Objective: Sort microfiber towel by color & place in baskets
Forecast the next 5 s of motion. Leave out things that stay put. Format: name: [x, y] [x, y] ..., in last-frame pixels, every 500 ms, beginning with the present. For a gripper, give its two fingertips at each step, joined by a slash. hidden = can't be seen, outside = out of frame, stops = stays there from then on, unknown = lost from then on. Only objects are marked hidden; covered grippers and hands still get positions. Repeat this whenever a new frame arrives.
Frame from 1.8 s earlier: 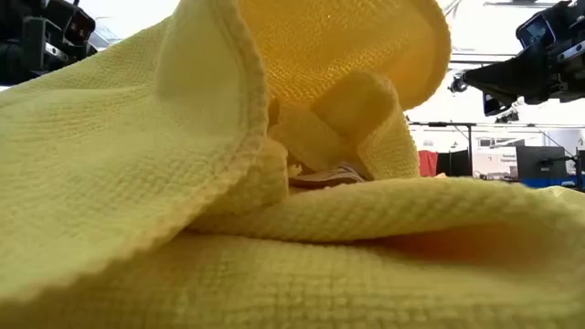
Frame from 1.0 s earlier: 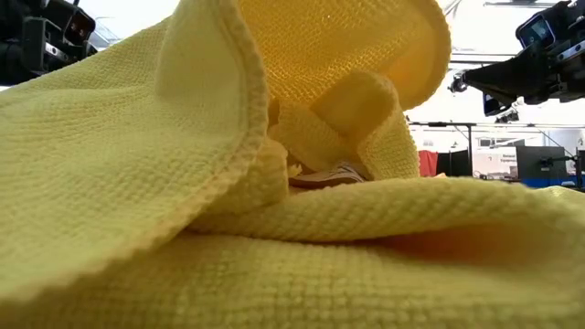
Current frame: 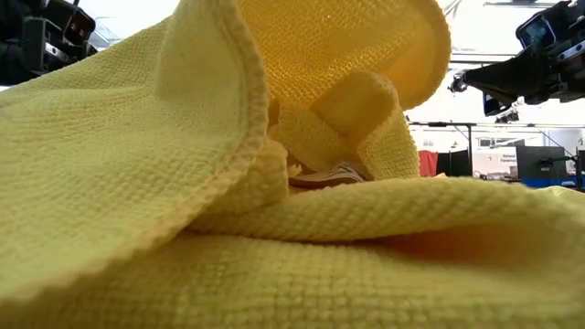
robot's left gripper: [150, 62]/[150, 62] [150, 62]/[150, 62] [157, 78]/[151, 67] [179, 54]/[179, 41] [268, 39]/[271, 28] [304, 117]/[308, 112] [295, 187]/[296, 189] [311, 103]/[311, 103] outside outside outside

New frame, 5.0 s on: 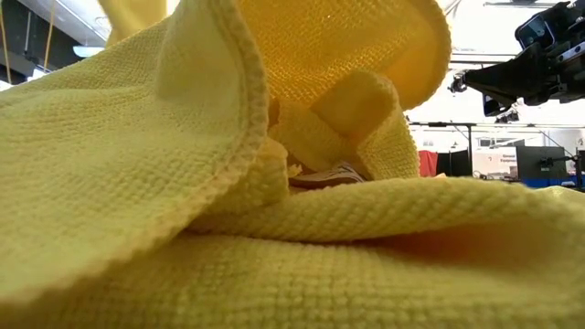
yellow microfiber towel: [139, 27] [114, 34] [87, 42] [57, 76] hidden hidden hidden hidden hidden hidden hidden
robot's left gripper: outside outside outside [65, 31]/[65, 31] [70, 104]/[70, 104] [110, 139]/[110, 139] [108, 156]/[108, 156] [70, 150]/[65, 151] [92, 103]/[92, 98] [97, 139]/[96, 137] [59, 165]/[58, 166]

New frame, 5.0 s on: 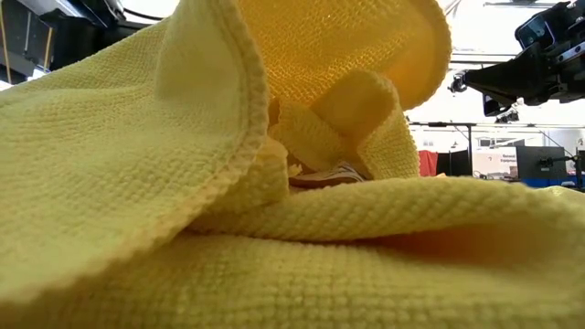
robot's left gripper: [59, 165]/[58, 166] [80, 123]/[84, 120] [53, 171]/[65, 172] [78, 116]/[87, 113] [93, 86]/[94, 80] [114, 56]/[106, 44] [120, 82]/[107, 68] [134, 79]/[120, 66] [128, 77]/[113, 62] stops
robot's right gripper: [463, 81]/[463, 81] [464, 80]/[464, 80] [463, 80]/[463, 80] [463, 81]/[463, 81] [463, 81]/[463, 81] [464, 80]/[464, 80] [457, 80]/[457, 80] [385, 42]/[385, 42] [295, 88]/[294, 91] [284, 200]/[276, 192] [297, 235]/[293, 231]

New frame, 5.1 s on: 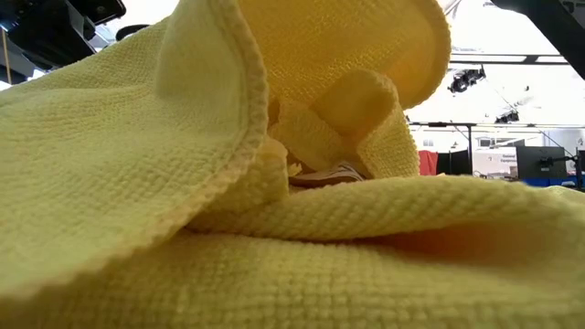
robot's left gripper: [127, 76]/[112, 61] [128, 76]/[113, 61] [132, 74]/[117, 59] [133, 75]/[119, 60] [133, 75]/[120, 60] [133, 75]/[120, 60] [134, 75]/[120, 60] [151, 56]/[142, 41] [143, 60]/[138, 49] outside outside
robot's right gripper: [295, 226]/[294, 225] [291, 120]/[291, 121] [312, 118]/[312, 118] [316, 183]/[316, 182] [316, 187]/[319, 185] [314, 151]/[320, 152] [346, 105]/[347, 105] [406, 89]/[406, 89] [431, 108]/[431, 108] [438, 115]/[438, 115] [433, 103]/[433, 103]

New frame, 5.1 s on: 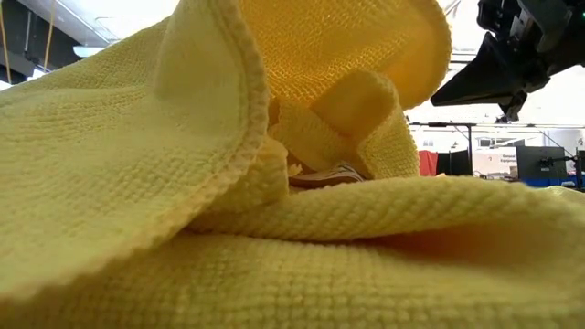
robot's left gripper: outside outside outside outside outside [284, 25]/[284, 25] [315, 99]/[315, 99] [313, 163]/[316, 163] [312, 176]/[323, 175] [306, 122]/[318, 119] [298, 165]/[313, 163]
robot's right gripper: [431, 101]/[431, 101] [431, 101]/[431, 101] [431, 101]/[431, 101] [431, 100]/[431, 100] [425, 107]/[425, 107] [428, 112]/[428, 112] [433, 121]/[433, 121] [434, 123]/[434, 123] stops

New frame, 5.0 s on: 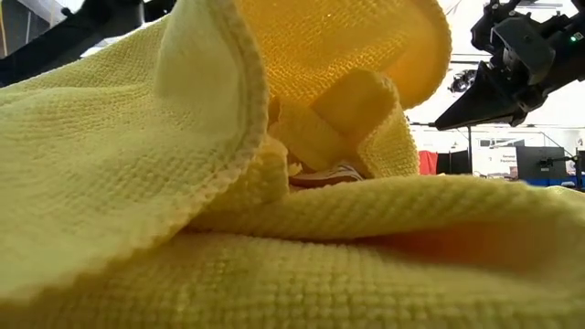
yellow microfiber towel: [556, 201] [556, 201] [556, 201] [556, 201] [556, 201] [556, 201] [556, 201] [556, 201] [459, 178] hidden hidden
robot's left gripper: [298, 165]/[313, 163] [300, 176]/[315, 175] [300, 114]/[311, 112] [320, 80]/[325, 78] [245, 94]/[239, 89] [176, 81]/[163, 70] [178, 79]/[165, 67] [180, 76]/[167, 64] [214, 47]/[206, 33] [261, 35]/[261, 19] [297, 36]/[301, 21]
robot's right gripper: [436, 126]/[436, 126] [437, 128]/[437, 128] [437, 128]/[437, 128] [439, 130]/[439, 130] [434, 127]/[434, 127] [396, 79]/[400, 86] [490, 163]/[508, 165] [560, 239]/[581, 233] [432, 168]/[433, 168] [313, 37]/[313, 37] [293, 36]/[293, 36]

